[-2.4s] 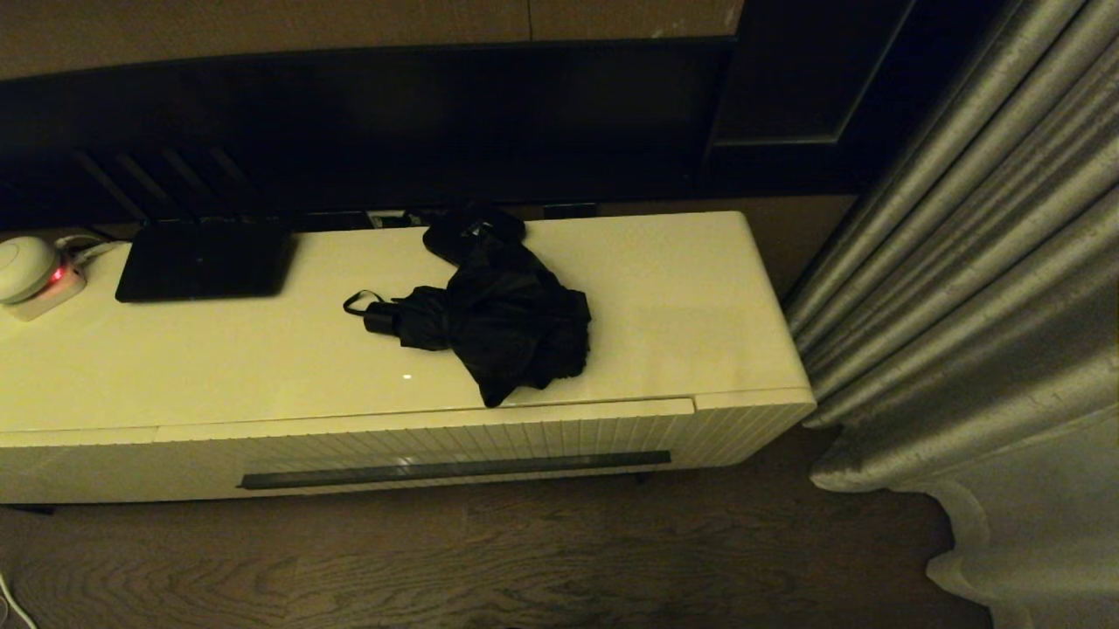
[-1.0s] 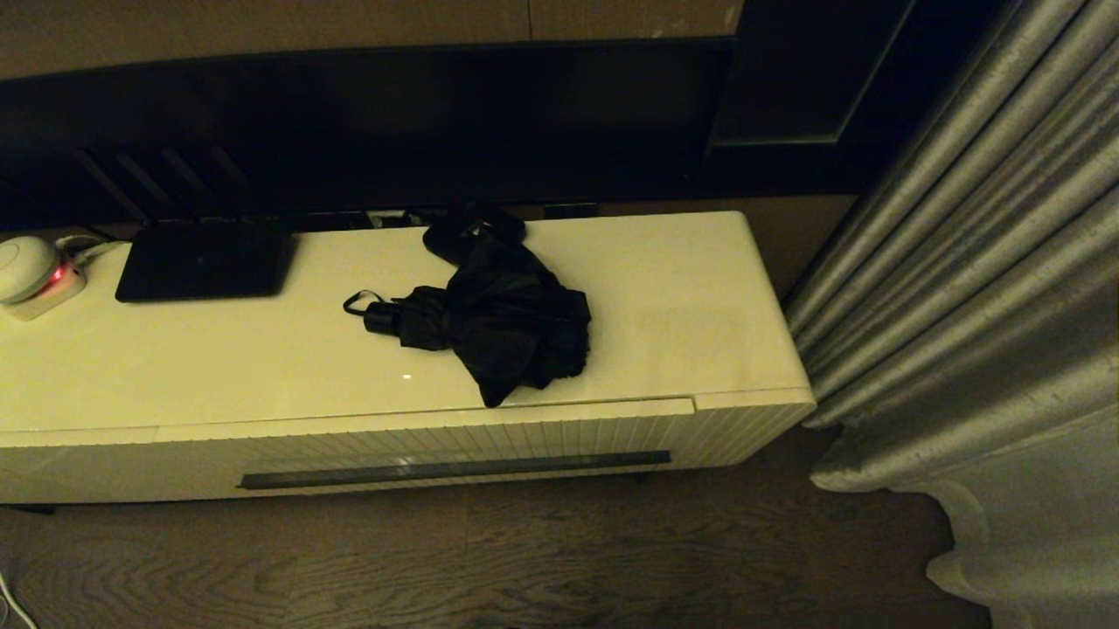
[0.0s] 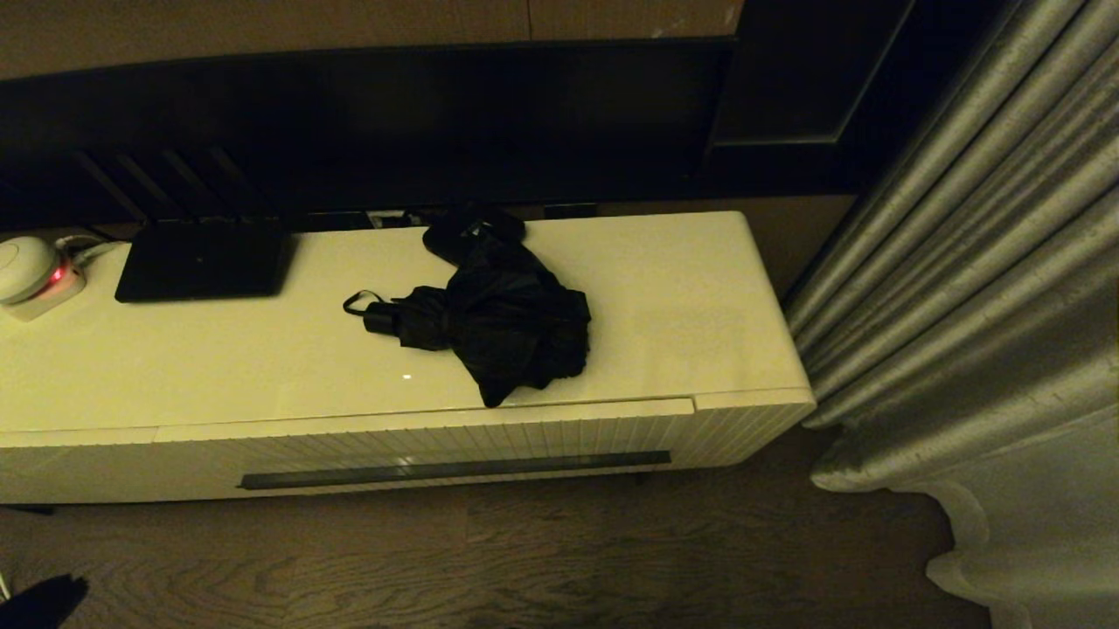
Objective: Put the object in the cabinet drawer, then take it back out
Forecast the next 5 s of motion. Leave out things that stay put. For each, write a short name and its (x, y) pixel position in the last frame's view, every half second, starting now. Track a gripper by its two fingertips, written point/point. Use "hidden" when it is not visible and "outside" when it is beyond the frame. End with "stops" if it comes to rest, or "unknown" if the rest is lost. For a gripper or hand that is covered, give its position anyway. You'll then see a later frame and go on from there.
robot's left gripper: (47, 585)/(50, 586) (190, 618)/(191, 620) (283, 590)/(283, 592) (343, 613)/(343, 616) (350, 605)/(349, 607) (363, 618)/(363, 621) (362, 617)/(361, 619) (344, 597)/(340, 622) (368, 557)/outside (385, 558)/outside (397, 548)/outside

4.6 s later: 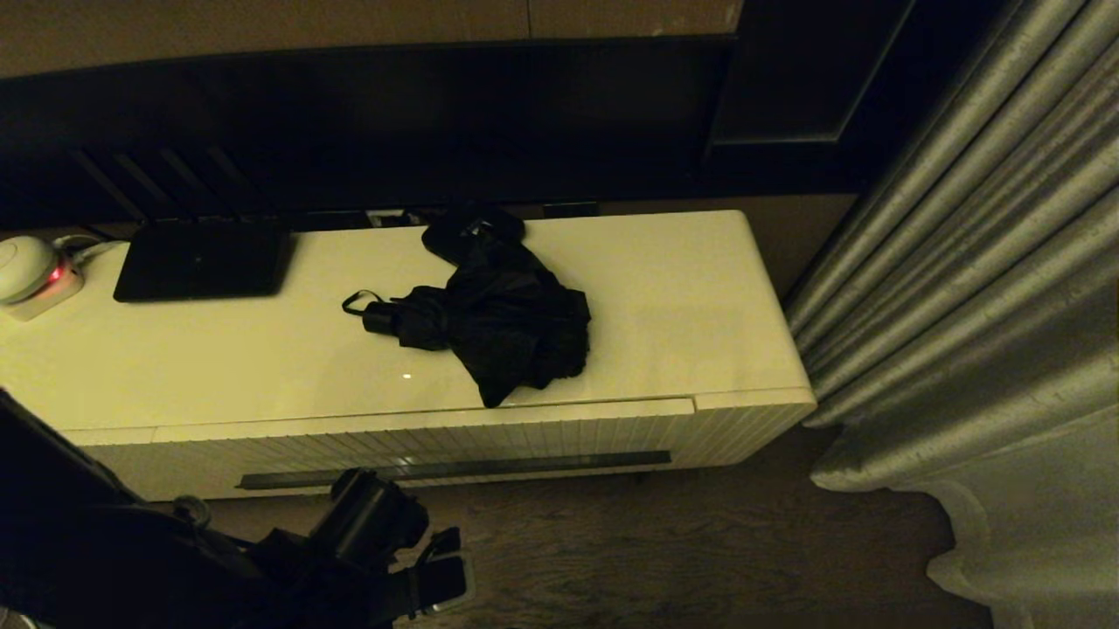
robot's left gripper: (385, 560)/outside (399, 540)/outside (402, 530)/outside (409, 518)/(400, 615) (412, 503)/(402, 596) (414, 493)/(409, 582) (414, 489)/(410, 576) (416, 490)/(412, 576) (415, 492)/(410, 579) (415, 499)/(409, 587) (421, 501)/(418, 589)

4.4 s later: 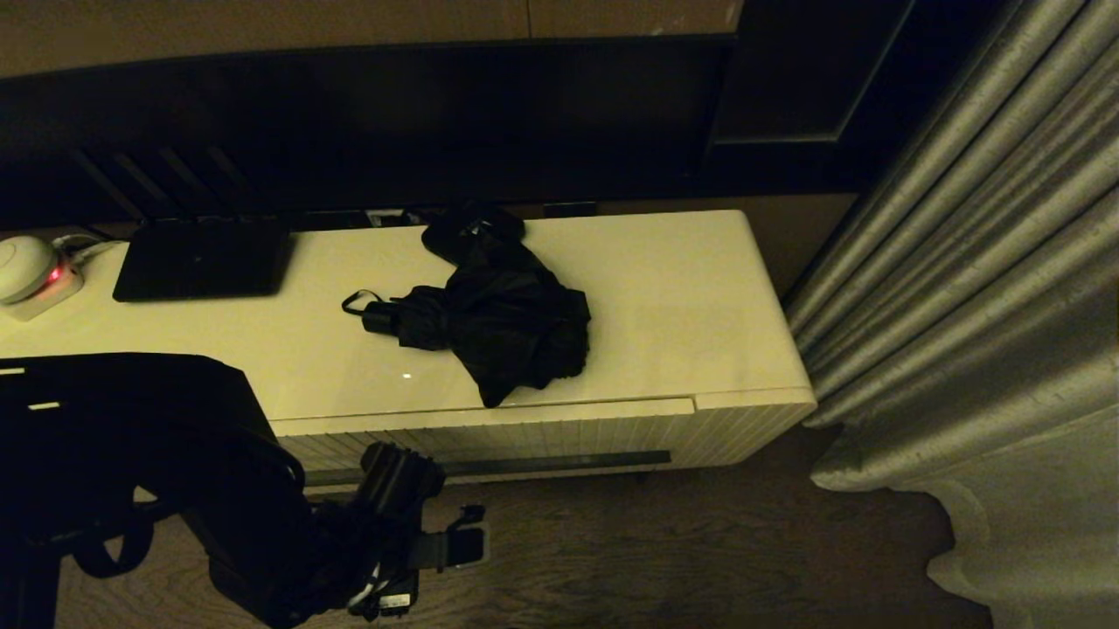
robot's left gripper: (414, 498)/(409, 585) (420, 504)/(416, 594) (422, 487)/(423, 574) (419, 476)/(420, 561) (418, 474)/(420, 556) (417, 474)/(420, 556) (416, 480)/(418, 563) (412, 494)/(411, 581) (429, 479)/(441, 562) (431, 469)/(451, 549) (433, 498)/(444, 587)

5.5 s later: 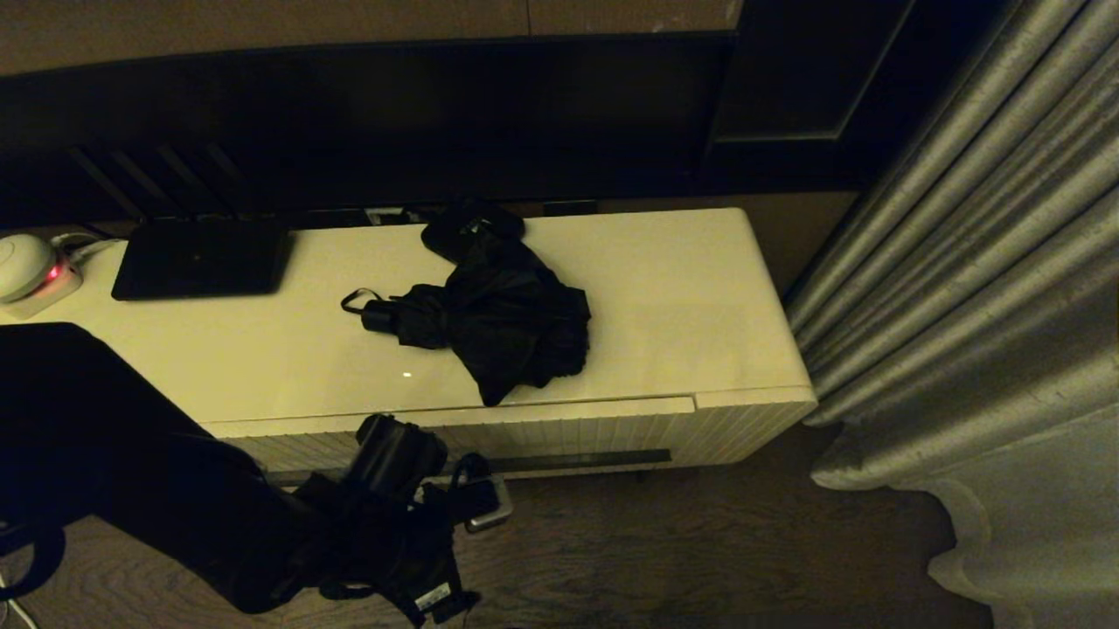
robot's left gripper: (450, 506)/(473, 595) (455, 497)/(468, 590) (441, 470)/(436, 560) (440, 480)/(433, 569) (436, 474)/(429, 561) (438, 463)/(434, 547) (438, 467)/(435, 549) (437, 469)/(433, 551) (433, 474)/(429, 556) (435, 482)/(430, 567) (436, 493)/(429, 583)

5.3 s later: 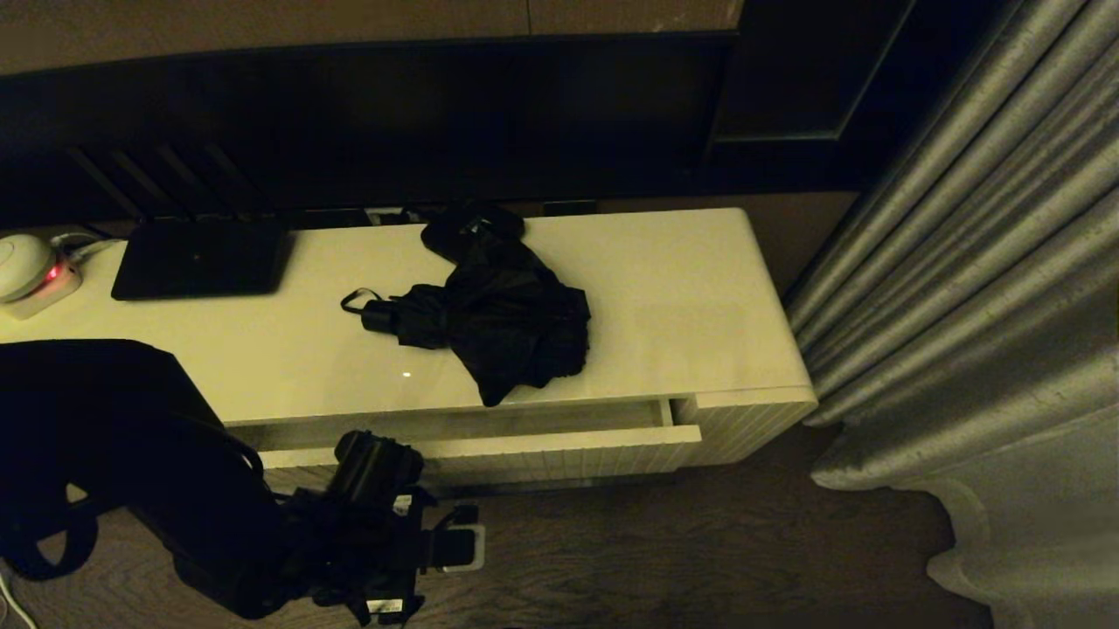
robot's left gripper: (428, 505)/(419, 598) (422, 511)/(413, 608) (421, 505)/(426, 595) (404, 541)/(406, 553) (365, 552)/(366, 555) (329, 537)/(330, 539) (302, 470)/(303, 471) (282, 469)/(284, 470) (302, 503)/(304, 503) (319, 512)/(321, 511) (358, 475)/(360, 475)

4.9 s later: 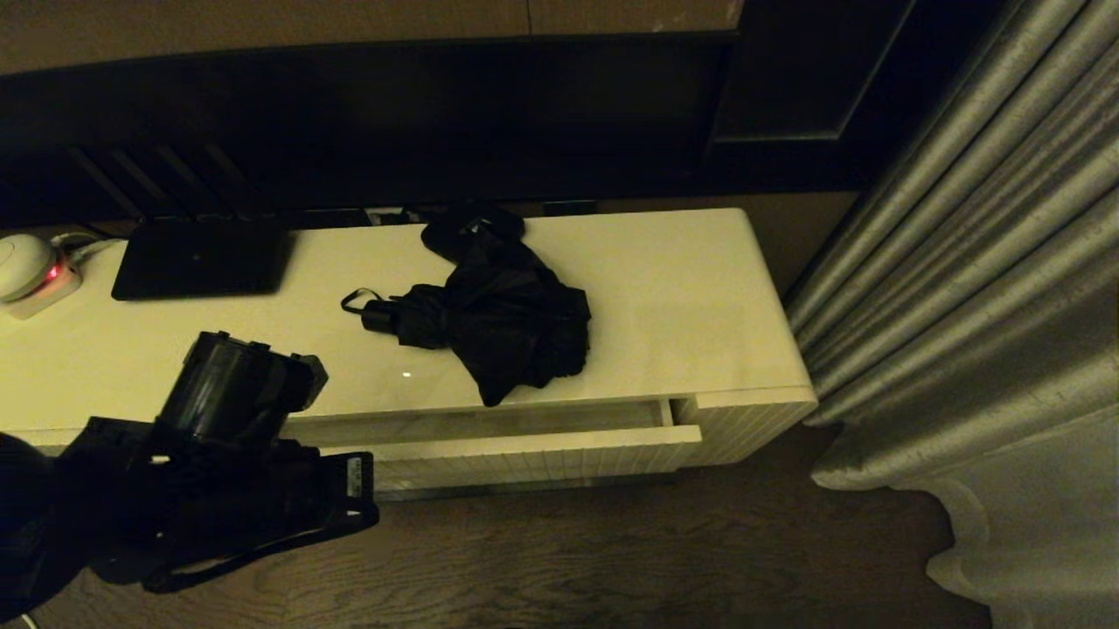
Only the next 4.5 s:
white cabinet drawer: (430, 454) (430, 454) (430, 454) (430, 454) (430, 456) (431, 470) (432, 486) (433, 502) (434, 521) (434, 538)
robot's left gripper: (352, 481)/(354, 481) (374, 451)/(376, 451) (376, 438)/(378, 437) (380, 432)/(381, 432) (386, 434)/(387, 434) (391, 468)/(392, 467) (399, 512)/(401, 511) (396, 573)/(398, 573) outside (402, 525)/(404, 524)

